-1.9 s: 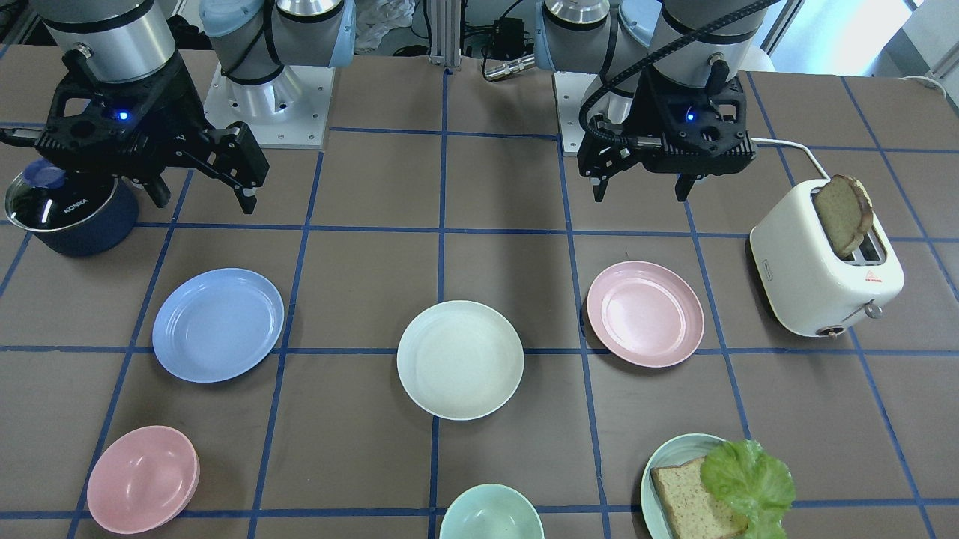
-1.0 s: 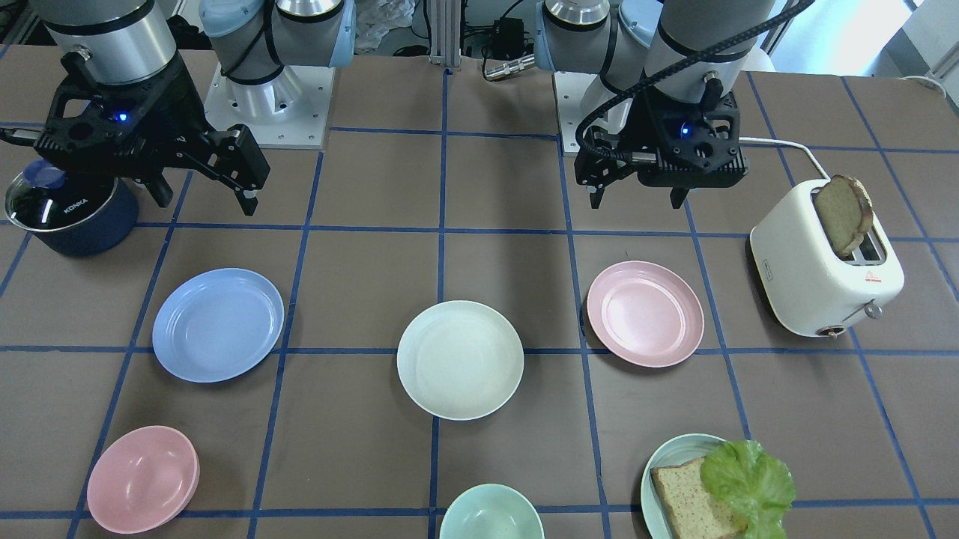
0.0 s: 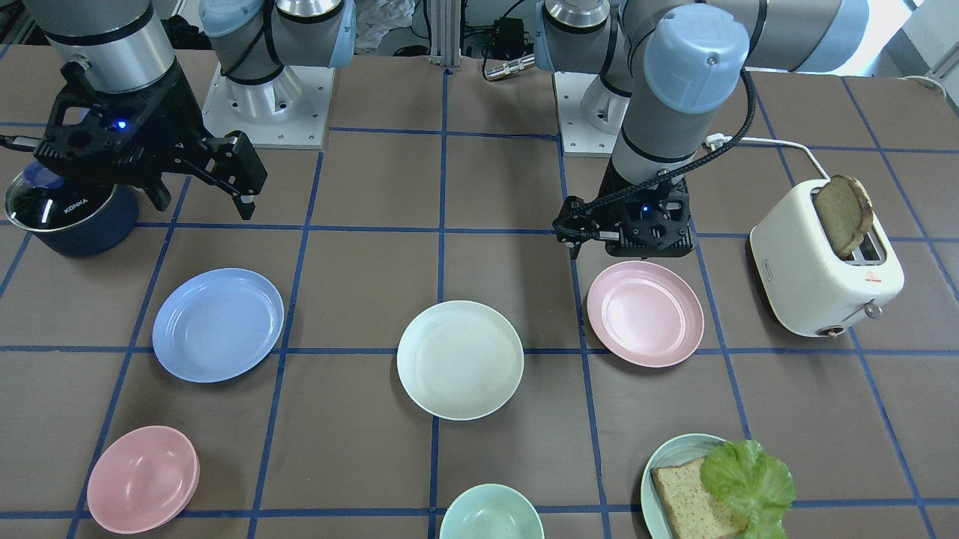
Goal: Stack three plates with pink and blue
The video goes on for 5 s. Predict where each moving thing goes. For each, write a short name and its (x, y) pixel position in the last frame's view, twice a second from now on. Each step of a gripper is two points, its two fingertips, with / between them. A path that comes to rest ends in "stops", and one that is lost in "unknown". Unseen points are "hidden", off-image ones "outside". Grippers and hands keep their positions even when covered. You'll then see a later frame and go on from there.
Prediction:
pink plate: (644, 313) (644, 313) (644, 313) (644, 313) (644, 313) (644, 313) (644, 313) (647, 315) (650, 317) (661, 322) (661, 328)
robot's left gripper: (635, 259)/(573, 259) (631, 278)/(573, 279) (636, 294)/(582, 298) (630, 302)/(579, 307) (619, 304)/(576, 308) (611, 303)/(577, 307) (605, 309)/(580, 312) (597, 317)/(587, 318) (597, 323)/(592, 323) (611, 325)/(607, 325) (607, 329)/(604, 329)
robot's right gripper: (248, 214)/(172, 206) (249, 215)/(173, 207) (249, 215)/(173, 207) (249, 215)/(173, 207) (251, 217)/(176, 209) (251, 218)/(176, 210) (248, 218)/(174, 210) (238, 219)/(164, 210) (239, 219)/(165, 210) (221, 235)/(152, 224) (176, 266)/(109, 254)

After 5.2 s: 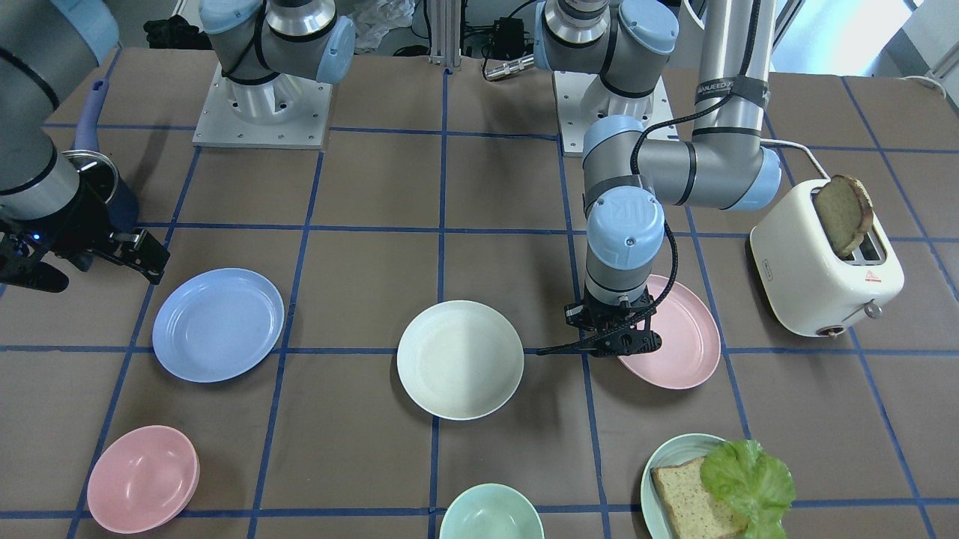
pink plate: (661, 331) (640, 334) (619, 336) (586, 339) (551, 342) (516, 345) (497, 354) (485, 352) (477, 352) (473, 354) (469, 356)
blue plate: (219, 325) (219, 325) (219, 325) (218, 327) (218, 331) (217, 334) (216, 332) (207, 328) (198, 326) (191, 326) (189, 326)
robot's left gripper: (607, 331)/(604, 331) (601, 332)/(598, 332) (562, 338)/(559, 338) (524, 345)/(521, 346) (490, 348)/(487, 349) (456, 354)/(453, 354) (428, 361)/(425, 361) (423, 355)/(420, 356) (415, 359)/(412, 360) stops
robot's right gripper: (159, 277)/(94, 266) (159, 300)/(99, 294) (152, 328)/(95, 326) (170, 329)/(122, 331) (173, 332)/(149, 333) (164, 331)/(161, 331) (160, 327)/(158, 328) (147, 323)/(144, 323) (127, 324)/(124, 324) stops

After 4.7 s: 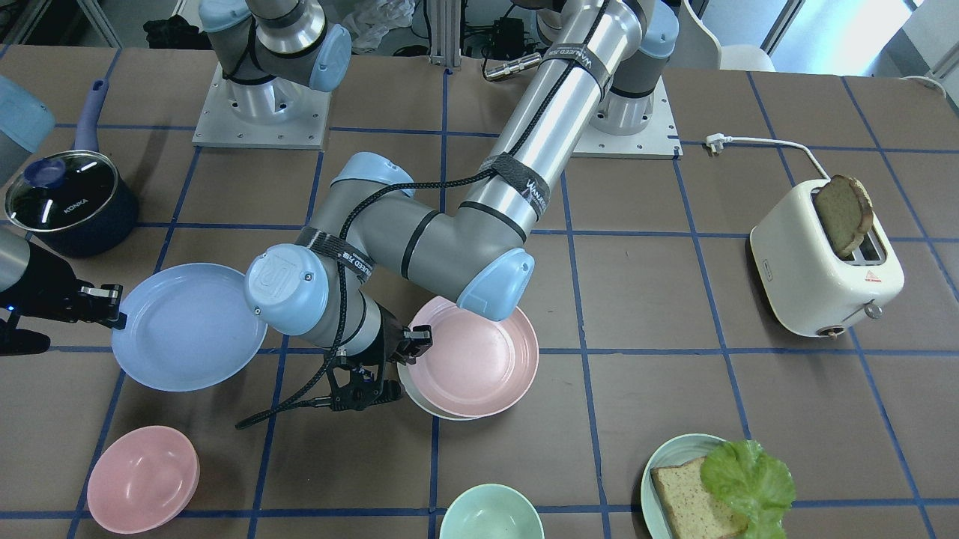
blue plate: (189, 326) (189, 326) (190, 325) (191, 324) (191, 324) (197, 324) (213, 324) (228, 325) (293, 333) (349, 343) (400, 353)
robot's left gripper: (414, 358)/(411, 359) (408, 361)/(405, 362) (405, 362)/(402, 362) (405, 362)/(402, 363) (407, 362)/(404, 363) (406, 363)/(403, 364) (421, 351)/(389, 359) (436, 337)/(378, 350) (480, 326)/(412, 340) (516, 296)/(441, 310) (539, 255)/(463, 270)
robot's right gripper: (125, 323)/(122, 324) (126, 322)/(123, 323) (128, 322)/(125, 323) (129, 322)/(126, 322) (129, 321)/(126, 321) (129, 321)/(127, 321) (132, 321)/(129, 321) (157, 321)/(155, 321) (224, 326)/(222, 326) (297, 337)/(294, 337) (360, 341)/(358, 341)

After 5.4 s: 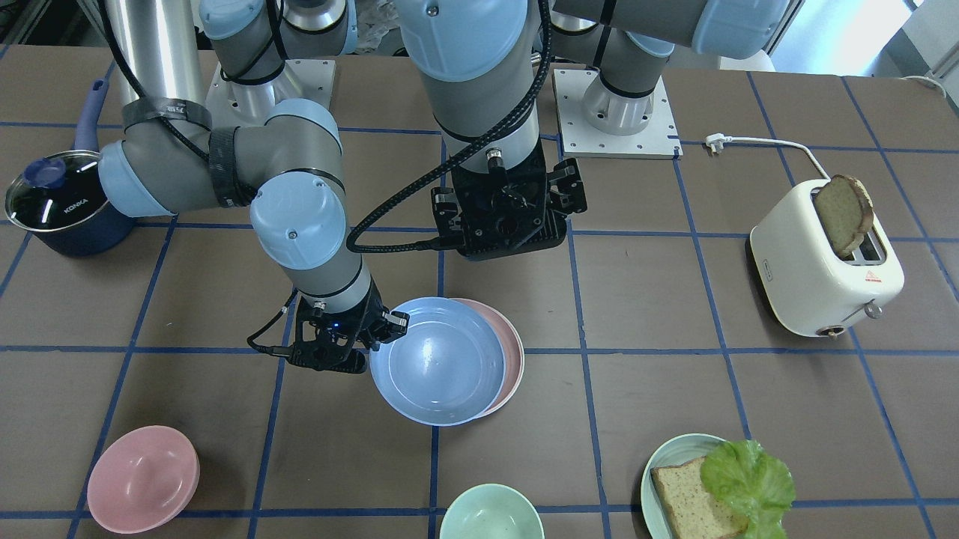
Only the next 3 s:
blue plate: (437, 361) (445, 360) (453, 359) stops
robot's left gripper: (555, 231)/(481, 246) (584, 206)/(514, 222) (601, 204)/(532, 219) (610, 203)/(543, 215) (622, 187)/(554, 195) (625, 176)/(556, 180) (625, 183)/(555, 183)
robot's right gripper: (376, 342)/(374, 342) (389, 341)/(386, 341) (397, 353)/(369, 351) (343, 350)/(274, 349) (278, 261)/(199, 268) (265, 234)/(187, 237) (265, 237)/(187, 238)

